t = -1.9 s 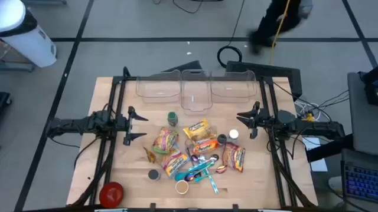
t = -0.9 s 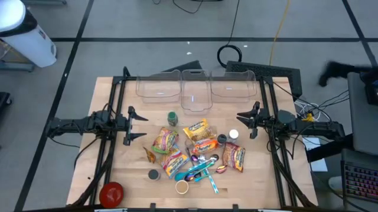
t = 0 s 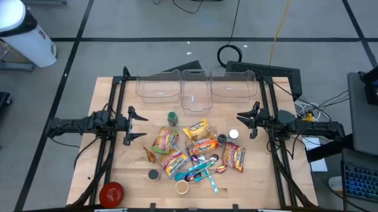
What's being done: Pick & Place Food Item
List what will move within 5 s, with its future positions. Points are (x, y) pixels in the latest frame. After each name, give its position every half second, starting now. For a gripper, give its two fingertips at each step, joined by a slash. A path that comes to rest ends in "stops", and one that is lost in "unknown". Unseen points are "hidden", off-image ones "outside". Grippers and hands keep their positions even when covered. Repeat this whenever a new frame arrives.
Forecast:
robot's right gripper: (236, 118)/(236, 116) (236, 118)/(236, 116) (236, 118)/(236, 116) (236, 118)/(236, 115) (237, 117)/(237, 116) (242, 119)/(240, 115) (231, 133)/(230, 120) (231, 140)/(232, 128) stops

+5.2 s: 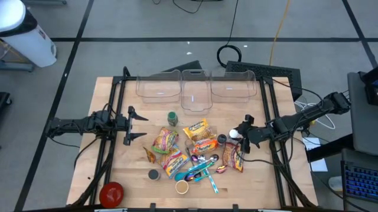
white-capped spice jar: (233, 136) (231, 120) (234, 101) (241, 83) (244, 79) (245, 80) hidden hidden (246, 80) stops
robot's right gripper: (232, 138)/(233, 130) (230, 125)/(233, 118) (233, 97)/(238, 91) (241, 78)/(247, 75) (243, 77)/(249, 75) (244, 78)/(250, 76) (242, 77)/(251, 75) (233, 77)/(240, 74) (218, 116)/(218, 108) (225, 146)/(219, 135) (219, 145)/(219, 132)

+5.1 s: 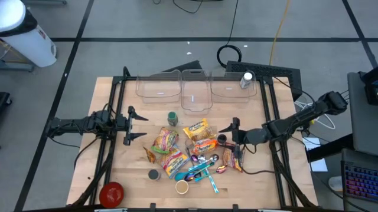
black-capped red spice jar: (221, 141) (221, 141) (221, 141) (222, 140) (222, 140) (223, 133) (225, 126) (228, 117) (233, 93) (243, 86) (246, 87)
robot's right gripper: (219, 145)/(219, 132) (220, 143)/(220, 132) (220, 145)/(220, 133) (220, 144)/(221, 134) (220, 142)/(221, 134) (224, 133)/(225, 126) (226, 125)/(229, 118) (228, 117)/(232, 111) (231, 90)/(238, 86) (245, 81)/(252, 79) (244, 88)/(251, 86)

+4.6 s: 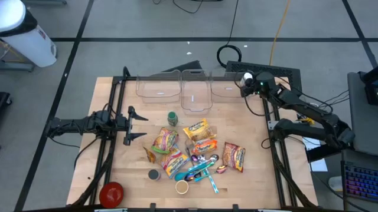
robot's right gripper: (245, 83)/(252, 81) (244, 88)/(251, 86) (244, 90)/(250, 88) (243, 89)/(251, 86) (229, 97)/(233, 91) (221, 135)/(221, 125) (217, 145)/(216, 135) (212, 145)/(211, 136) (212, 147)/(211, 141) (211, 142)/(211, 141) (211, 147)/(210, 140)

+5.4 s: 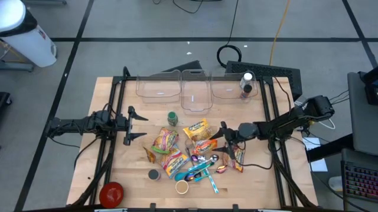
green-capped spice jar: (172, 119) (172, 119) (172, 119) (172, 119) (172, 119) (172, 119) (172, 119) hidden (172, 118) (172, 118) (180, 123)
robot's left gripper: (148, 120)/(147, 134) (148, 120)/(147, 134) (148, 120)/(147, 134) (145, 110)/(146, 124) (144, 111)/(142, 124) (152, 109)/(155, 118) (164, 109)/(171, 117) (168, 109)/(177, 116) (167, 111)/(174, 119) (168, 112)/(174, 117) (179, 112)/(183, 119)
robot's right gripper: (211, 150)/(209, 139) (215, 135)/(213, 124) (235, 127)/(233, 116) (235, 127)/(233, 117) (235, 129)/(232, 119) (235, 129)/(232, 119) (235, 129)/(232, 119) (235, 129)/(232, 119) (235, 128)/(232, 119) (235, 128)/(232, 119) (228, 128)/(226, 118)

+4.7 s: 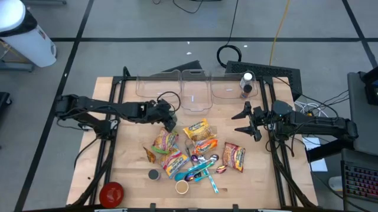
green-capped spice jar: (172, 118) (185, 126) (196, 134) (198, 136) (197, 136) (204, 131) (213, 125) (213, 124) stops
robot's left gripper: (169, 111)/(174, 117) (186, 117)/(189, 125) (198, 128)/(200, 138) (199, 130)/(200, 140) (200, 129)/(201, 141) (198, 125)/(200, 141) (188, 119)/(189, 132) (203, 118)/(204, 131) (214, 120)/(215, 133) (214, 118)/(215, 131) (213, 120)/(214, 129)
robot's right gripper: (235, 128)/(232, 118) (222, 132)/(220, 121) (209, 143)/(206, 131) (201, 146)/(197, 132) (200, 143)/(197, 135) (207, 136)/(206, 128) (216, 129)/(216, 120) (209, 129)/(209, 121) (208, 132)/(208, 124) stops

